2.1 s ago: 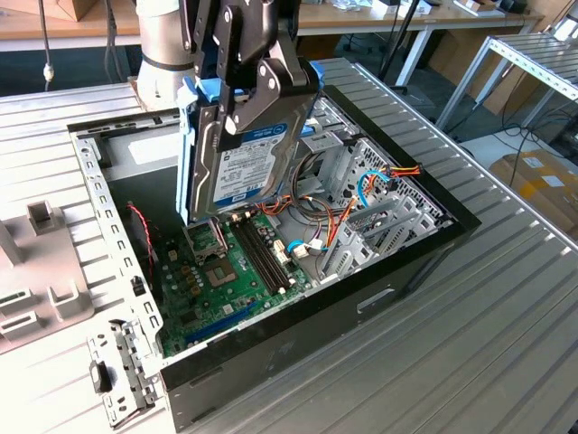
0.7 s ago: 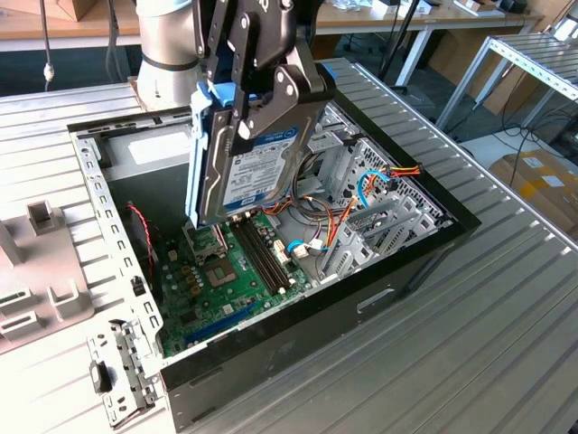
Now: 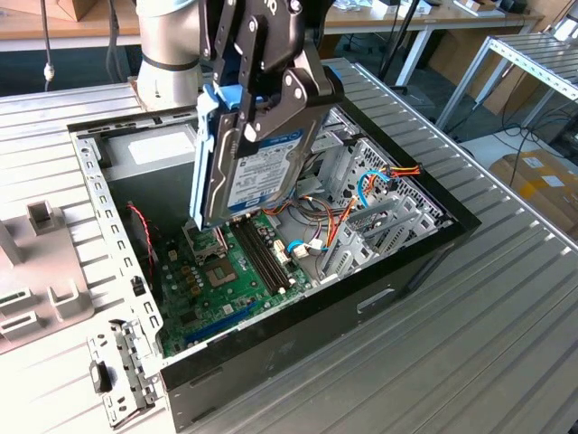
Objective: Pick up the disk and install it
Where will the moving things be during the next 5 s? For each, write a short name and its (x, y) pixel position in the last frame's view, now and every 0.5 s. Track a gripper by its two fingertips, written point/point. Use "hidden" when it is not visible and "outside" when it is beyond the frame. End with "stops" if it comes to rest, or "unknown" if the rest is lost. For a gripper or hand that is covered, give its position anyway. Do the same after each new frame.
hard disk in blue caddy: (258, 151) (262, 153) (266, 154) (270, 156) (275, 158) (279, 159) (284, 160) (289, 162) (294, 165) (298, 166) (303, 169)
gripper: (232, 133)/(248, 157) (237, 135)/(254, 159) (242, 136)/(258, 160) (247, 138)/(263, 162) (253, 139)/(269, 163) (256, 140)/(273, 164) (261, 140)/(279, 164) (266, 142)/(284, 166) (272, 144)/(289, 168) (276, 146)/(293, 171) (281, 148)/(298, 173)

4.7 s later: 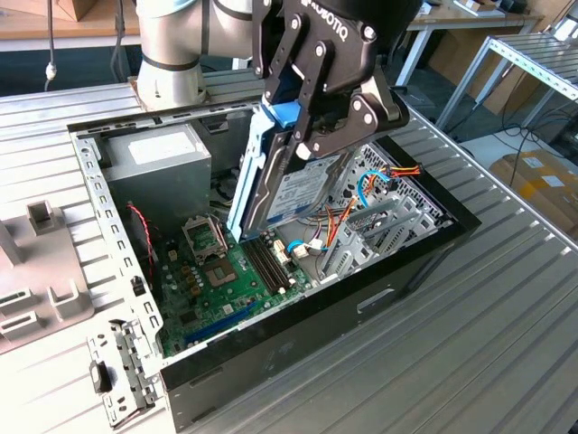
hard disk in blue caddy: (300, 167) (304, 170) (309, 172) (313, 173) (317, 175) (321, 177) (324, 178) (327, 179) (331, 180) (335, 181) (338, 182)
gripper: (277, 147)/(295, 171) (282, 149)/(300, 174) (286, 151)/(304, 176) (290, 153)/(308, 177) (295, 155)/(313, 179) (300, 156)/(319, 181) (305, 158)/(324, 183) (309, 159)/(327, 184) (312, 161)/(331, 185) (316, 162)/(335, 186) (321, 161)/(340, 186)

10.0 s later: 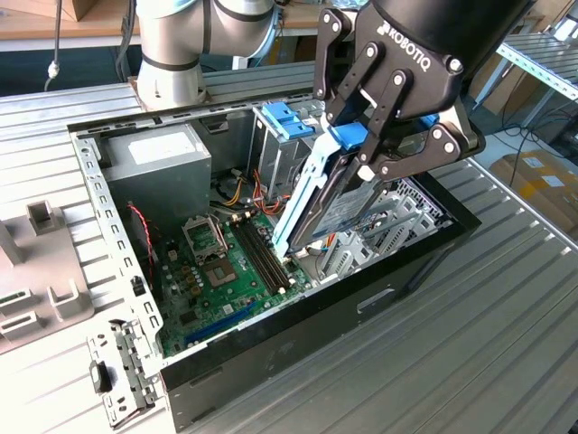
hard disk in blue caddy: (348, 184) (348, 184) (348, 184) (350, 184) (351, 184) (353, 183) (354, 183) (356, 182) (360, 182) (363, 181) (365, 181)
gripper: (330, 163)/(349, 187) (331, 163)/(350, 187) (331, 163)/(350, 188) (332, 163)/(351, 188) (333, 163)/(352, 188) (334, 163)/(354, 187) (336, 162)/(355, 186) (340, 161)/(359, 185) (343, 160)/(362, 184) (348, 159)/(367, 182) (351, 158)/(370, 182)

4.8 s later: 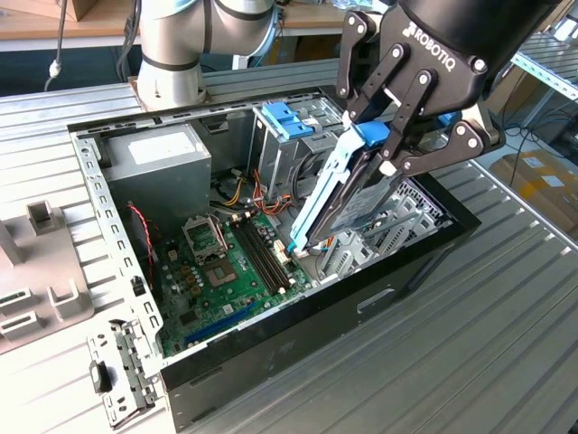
hard disk in blue caddy: (365, 181) (366, 180) (368, 180) (370, 180) (371, 179) (373, 179) (374, 179) (375, 179) stops
gripper: (350, 158)/(369, 182) (352, 158)/(370, 182) (353, 158)/(372, 181) (354, 158)/(373, 181) (355, 158)/(374, 181) (357, 157)/(376, 180) (358, 157)/(377, 180) (360, 157)/(379, 180) stops

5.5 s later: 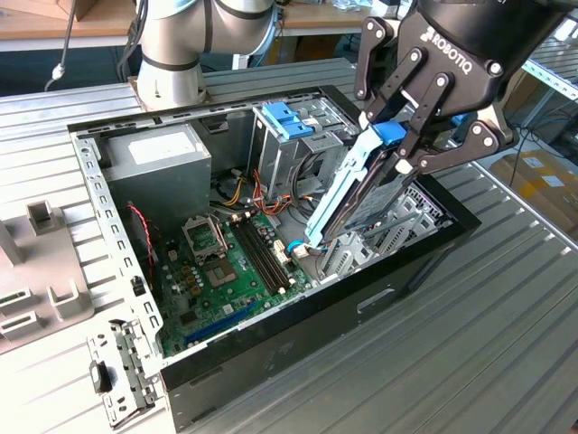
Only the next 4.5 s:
hard disk in blue caddy: (380, 179) (381, 179) (382, 179) (384, 179) (386, 179) (389, 178) (393, 177) (397, 176) (400, 174) (402, 173)
gripper: (365, 157)/(384, 179) (366, 157)/(385, 179) (367, 157)/(386, 179) (369, 157)/(388, 179) (371, 156)/(390, 178) (375, 156)/(394, 177) (380, 155)/(398, 176) (383, 154)/(401, 175) (386, 153)/(404, 174) (388, 152)/(407, 173)

